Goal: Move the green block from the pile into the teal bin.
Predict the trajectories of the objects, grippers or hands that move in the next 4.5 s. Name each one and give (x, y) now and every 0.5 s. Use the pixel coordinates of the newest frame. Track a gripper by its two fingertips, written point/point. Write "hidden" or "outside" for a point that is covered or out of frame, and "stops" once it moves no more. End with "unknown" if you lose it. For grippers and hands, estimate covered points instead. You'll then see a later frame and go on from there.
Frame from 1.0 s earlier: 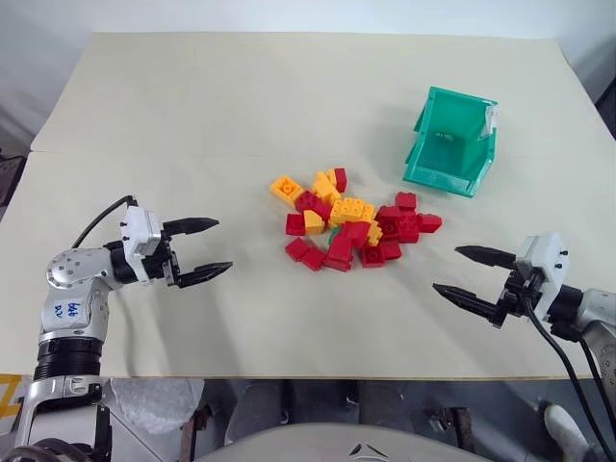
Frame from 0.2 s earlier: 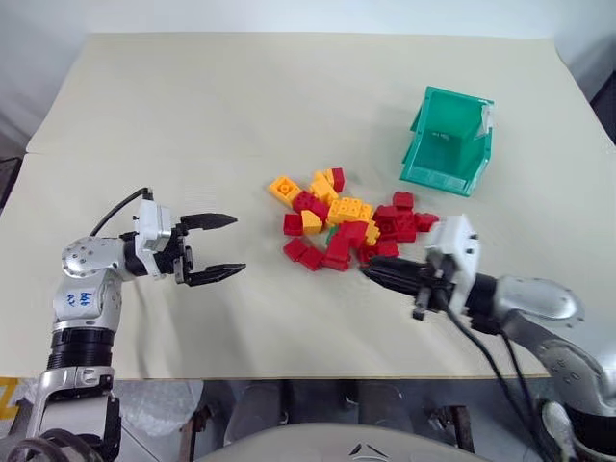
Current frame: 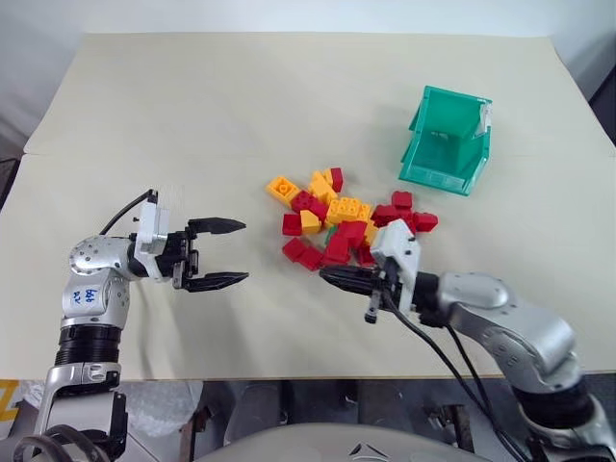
green block: (338, 232) (341, 223) (342, 222) (346, 222) (346, 222) (342, 229) (336, 238) (361, 209) (394, 172) (416, 148)
left gripper: (246, 226)/(249, 274) (246, 225)/(251, 275) (248, 224)/(254, 273) (253, 216)/(260, 264) (248, 216)/(258, 264) (247, 217)/(258, 265) (246, 219)/(259, 268) (254, 206)/(268, 252) (262, 190)/(280, 233) (267, 178)/(287, 217)
right gripper: (320, 270)/(320, 274) (328, 225)/(328, 229) (400, 212)/(398, 220) (468, 235)/(449, 267) (375, 203)/(356, 244) (351, 217)/(336, 254) (338, 229)/(330, 266) (366, 197)/(355, 224) (404, 157)/(389, 175) (435, 119)/(414, 135)

